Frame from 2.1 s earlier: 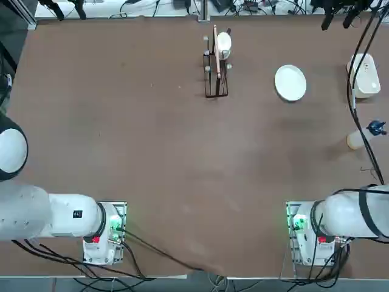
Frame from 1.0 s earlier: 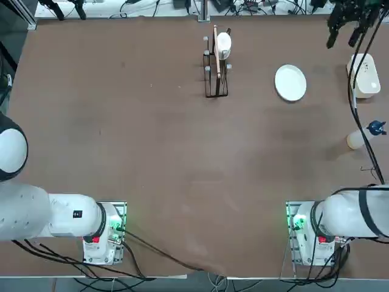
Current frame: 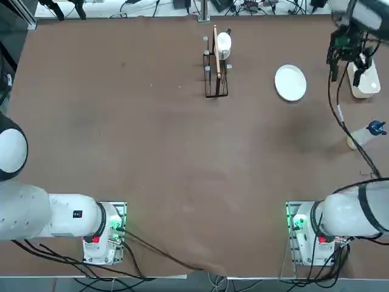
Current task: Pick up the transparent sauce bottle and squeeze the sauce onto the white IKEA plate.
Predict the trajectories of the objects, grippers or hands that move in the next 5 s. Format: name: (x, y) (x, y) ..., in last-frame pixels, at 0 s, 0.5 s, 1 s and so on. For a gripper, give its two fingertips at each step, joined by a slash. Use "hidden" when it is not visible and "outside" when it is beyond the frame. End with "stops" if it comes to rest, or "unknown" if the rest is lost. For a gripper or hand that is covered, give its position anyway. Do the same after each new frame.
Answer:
transparent sauce bottle with blue cap: (365, 135) (365, 135) (365, 135) (365, 135) (365, 135) (365, 135) (364, 132) (363, 129) (360, 119) hidden hidden
right gripper: (334, 81)/(356, 86) (338, 92)/(350, 103) (347, 104)/(346, 118) (357, 112)/(352, 128) (368, 119)/(362, 135) (371, 124)/(366, 141) (372, 124)/(368, 140) (372, 121)/(369, 137) (370, 113)/(368, 126) (358, 78)/(360, 91) (340, 62)/(343, 74)

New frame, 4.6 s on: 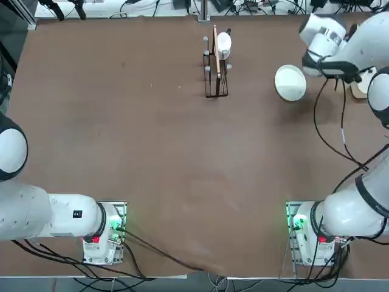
transparent sauce bottle with blue cap: hidden hidden (309, 62) (288, 62) (273, 72) (269, 76) (272, 76) (276, 77) (276, 78) (282, 81) (288, 83)
right gripper: (355, 69)/(358, 82) (335, 60)/(339, 72) (314, 53)/(319, 64) (291, 54)/(298, 66) (273, 63)/(279, 79) (267, 68)/(273, 84) (269, 68)/(274, 85) (273, 68)/(277, 87) (273, 69)/(277, 88) (278, 72)/(282, 93) (284, 74)/(288, 97)

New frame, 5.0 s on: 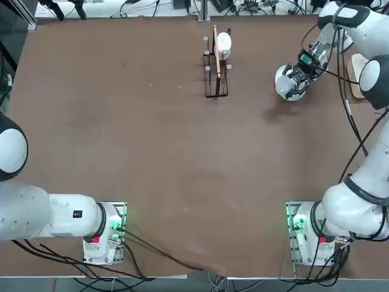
transparent sauce bottle with blue cap: (288, 83) (292, 82) (292, 79) (292, 76) (289, 72) (283, 69) (278, 67) (275, 66) (279, 69) stops
right gripper: (284, 74)/(288, 97) (289, 72)/(292, 95) (290, 69)/(292, 92) (291, 66)/(292, 89) (289, 61)/(291, 83) (282, 59)/(284, 80) (277, 57)/(279, 78) (273, 56)/(275, 77) (278, 59)/(278, 83) (282, 61)/(283, 85) (281, 61)/(283, 82)

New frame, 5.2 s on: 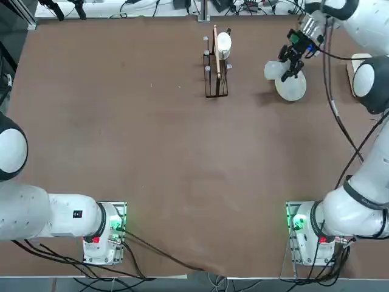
transparent sauce bottle with blue cap: (281, 69) (280, 71) (279, 69) (283, 64) (292, 61) (311, 66) (334, 79) (349, 97) (366, 122) (377, 143) (374, 143)
right gripper: (281, 61)/(283, 80) (282, 63)/(285, 80) (281, 60)/(286, 76) (286, 57)/(291, 71) (295, 52)/(301, 65) (315, 56)/(318, 68) (340, 67)/(341, 79) (358, 87)/(358, 100) (378, 109)/(376, 123) (387, 132)/(383, 146) (384, 134)/(379, 148)

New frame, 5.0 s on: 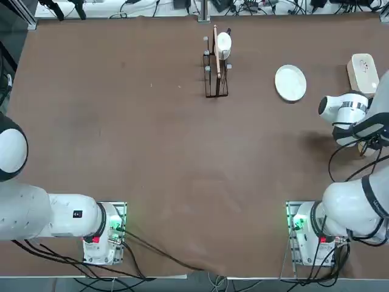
right gripper: (384, 134)/(379, 148) (385, 133)/(377, 151) (385, 133)/(376, 153) (382, 133)/(373, 152) (378, 133)/(370, 152) (372, 131)/(364, 150) (362, 123)/(354, 139) (336, 102)/(335, 117) (306, 90)/(311, 102) (289, 76)/(296, 87) (280, 69)/(291, 77)

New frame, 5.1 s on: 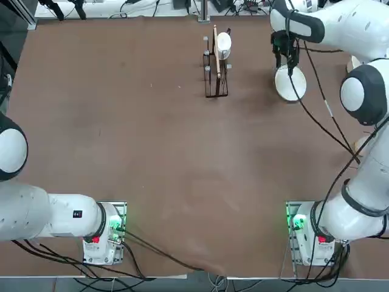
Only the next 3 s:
right gripper: (278, 68)/(290, 75) (281, 54)/(298, 61) (298, 37)/(317, 41) (312, 23)/(333, 24) (320, 28)/(341, 24) (330, 38)/(352, 34) (336, 33)/(359, 29)

